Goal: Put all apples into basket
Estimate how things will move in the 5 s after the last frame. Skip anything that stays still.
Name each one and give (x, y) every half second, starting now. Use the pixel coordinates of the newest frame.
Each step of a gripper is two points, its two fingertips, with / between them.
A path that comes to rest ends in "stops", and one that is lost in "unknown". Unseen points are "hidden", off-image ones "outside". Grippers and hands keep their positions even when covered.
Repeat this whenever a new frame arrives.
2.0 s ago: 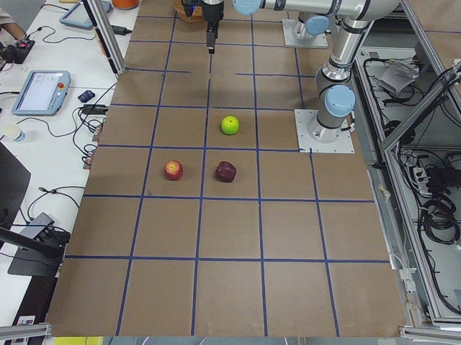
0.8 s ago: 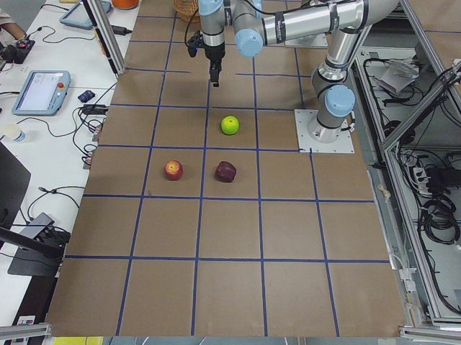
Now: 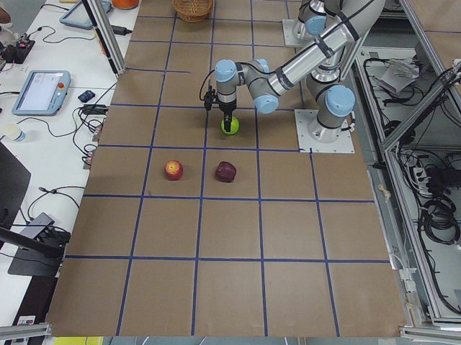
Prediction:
green apple: (230, 125) (224, 117) (217, 106) (208, 70) (208, 70) (209, 71) (209, 71) hidden hidden hidden hidden
robot's left gripper: (229, 133)/(230, 119) (228, 134)/(228, 121) (216, 108)/(213, 96) (210, 78)/(206, 67) (211, 76)/(207, 65) (206, 73)/(202, 61) (202, 82)/(200, 68) (198, 113)/(201, 98) (183, 145)/(188, 129) (163, 162)/(169, 145) (166, 175)/(172, 157)
robot's right gripper: outside outside outside outside outside (223, 5)/outside (214, 17)/(215, 8) (205, 41)/(209, 32) (201, 61)/(206, 51) (201, 70)/(206, 60) (203, 74)/(208, 64)

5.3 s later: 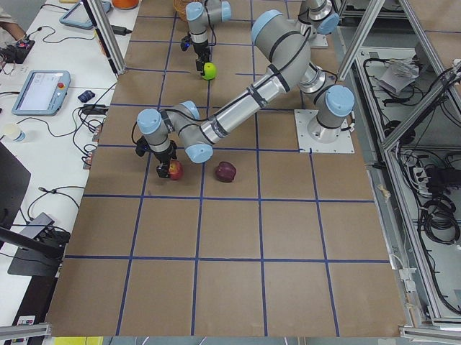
green apple: (209, 71) (207, 56) (205, 40) (203, 29) hidden hidden hidden hidden hidden (195, 1) hidden
red-yellow apple: (174, 170) (177, 153) (181, 136) (186, 118) (196, 97) (206, 77) (210, 69) hidden hidden hidden (209, 70)
robot's left gripper: (169, 177)/(175, 160) (171, 178)/(177, 163) (177, 162)/(181, 148) (183, 119)/(183, 107) (194, 79)/(193, 68) (208, 73)/(207, 63) (209, 75)/(207, 65) (206, 71)/(203, 59) (209, 85)/(209, 71) (216, 124)/(221, 108) (219, 164)/(228, 147)
robot's right gripper: (204, 76)/(208, 66) (205, 77)/(209, 68) (203, 64)/(207, 55) (198, 23)/(201, 14) outside outside outside outside outside outside (199, 21)/(202, 11)

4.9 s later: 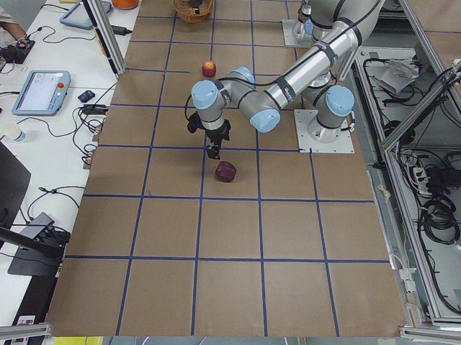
dark red apple: (225, 172) (225, 171) (225, 171) (225, 170) (219, 142) (213, 115) (208, 85) (208, 76) (208, 73) stops
robot's left gripper: (219, 157)/(227, 139) (217, 173)/(228, 158) (219, 177)/(229, 162) (219, 176)/(226, 163) (210, 147)/(214, 134) (208, 117)/(208, 105) (205, 92)/(204, 80) (204, 78)/(204, 67) (207, 77)/(207, 67) (206, 73)/(206, 60) (208, 64)/(208, 50)
robot's right gripper: (198, 13)/(200, 4) (200, 44)/(204, 34) (206, 64)/(211, 54) (209, 70)/(213, 59) (208, 74)/(212, 64) (206, 72)/(210, 63) (199, 36)/(204, 28) (199, 2)/outside outside (195, 3)/outside (196, 5)/outside

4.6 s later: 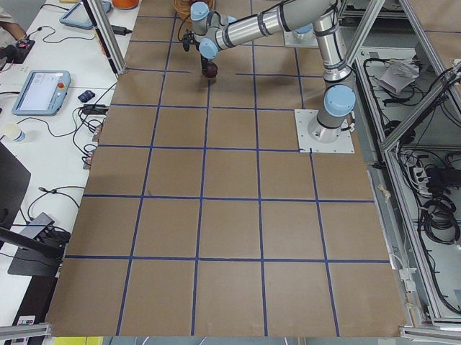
robot's left gripper: (206, 71)/(206, 58) (211, 61)/(211, 47) (224, 57)/(225, 43) stops
robot's right gripper: (196, 4)/outside (196, 5)/outside outside (194, 8)/outside (199, 40)/(203, 30) (202, 62)/(204, 51) (206, 69)/(209, 59) (207, 74)/(209, 64) (208, 77)/(210, 67) (202, 61)/(205, 53) (198, 18)/(201, 10)

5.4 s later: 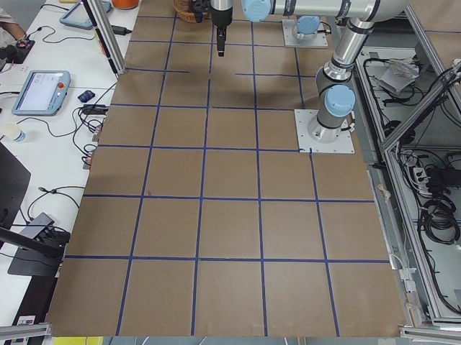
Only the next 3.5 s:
robot's right gripper: (196, 5)/outside (194, 6)/outside (195, 8)/(195, 1) (196, 11)/(196, 4) (197, 8)/outside (198, 0)/outside outside outside

